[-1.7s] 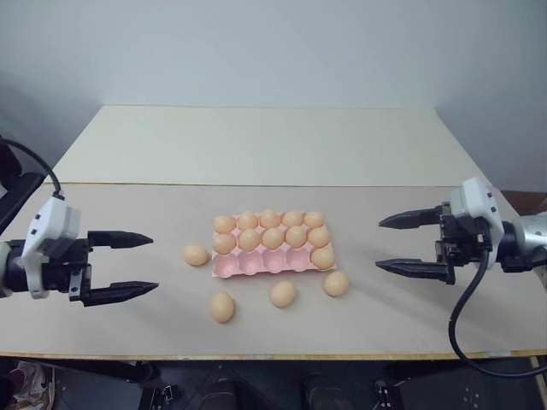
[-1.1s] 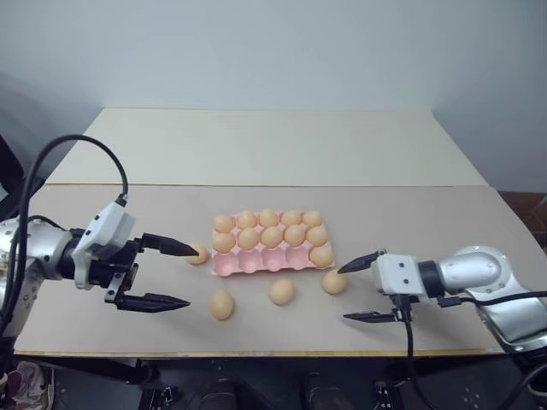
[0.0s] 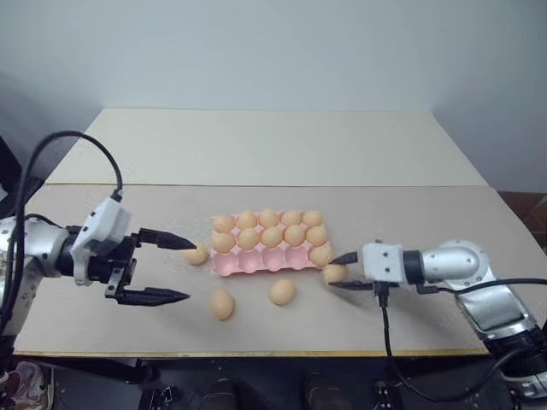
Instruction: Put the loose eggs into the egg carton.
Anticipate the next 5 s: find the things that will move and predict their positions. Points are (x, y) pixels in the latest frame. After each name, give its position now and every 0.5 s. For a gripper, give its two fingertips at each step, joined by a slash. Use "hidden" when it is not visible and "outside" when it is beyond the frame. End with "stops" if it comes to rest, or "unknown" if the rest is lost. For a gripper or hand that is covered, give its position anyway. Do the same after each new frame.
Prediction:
brown egg: (335, 274) (317, 258) (305, 257) (298, 257) stops
brown egg: (282, 292) (282, 292) (282, 292) (282, 292) (282, 292) (282, 292) (283, 296) (273, 251) (273, 256) stops
left gripper: (197, 248)/(191, 296) (184, 235)/(182, 282) (173, 236)/(171, 281) (158, 236)/(156, 281) (157, 232)/(156, 278) (164, 234)/(160, 281) (165, 237)/(162, 284) (165, 233)/(162, 279) (165, 232)/(162, 278) stops
right gripper: (328, 262)/(328, 284) (335, 243)/(335, 272) (353, 239)/(355, 278) (375, 236)/(379, 282) (339, 238)/(342, 285) (284, 268)/(295, 310) (274, 288)/(284, 307) (270, 240)/(271, 261) (288, 222)/(288, 264) (365, 211)/(362, 256) (379, 216)/(378, 260)

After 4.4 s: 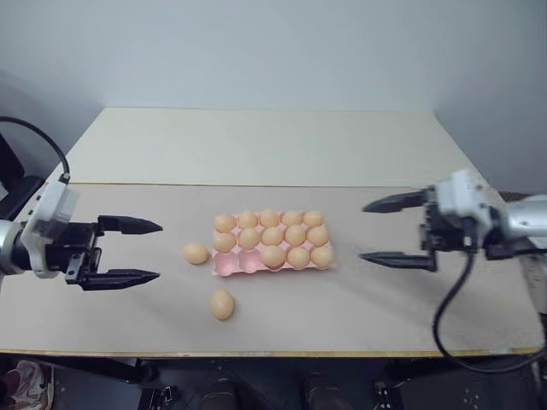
brown egg: (222, 305) (222, 305) (222, 304) (221, 304) (227, 292) (249, 258) stops
left gripper: (163, 229)/(161, 274) (156, 227)/(155, 272) (185, 251)/(179, 289) (213, 275)/(203, 306) (242, 282)/(230, 308) (260, 239)/(257, 271) (233, 216)/(232, 257) (174, 195)/(178, 237) (187, 210)/(190, 248) (200, 224)/(202, 258) (206, 230)/(208, 261)
right gripper: (362, 209)/(358, 255) (379, 216)/(379, 261) (375, 215)/(374, 260) (372, 214)/(369, 259) (369, 212)/(366, 257) (369, 207)/(364, 253) (369, 207)/(364, 252) (370, 208)/(365, 253) (372, 208)/(367, 253) stops

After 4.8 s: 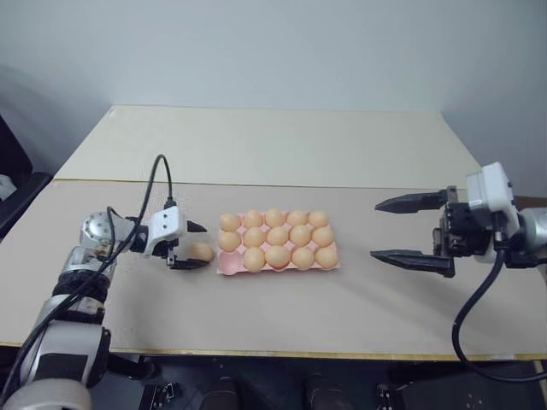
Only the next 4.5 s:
brown egg: (201, 253) (202, 249) (202, 245) (203, 242) (205, 240) (192, 238) (216, 244) (224, 262) stops
left gripper: (208, 231)/(209, 263) (203, 229)/(205, 257) (199, 227)/(200, 251) (201, 227)/(202, 249) (211, 230)/(212, 249) (201, 230)/(202, 248) (230, 234)/(224, 256) (239, 242)/(228, 278) (200, 235)/(199, 273) (161, 228)/(170, 268)

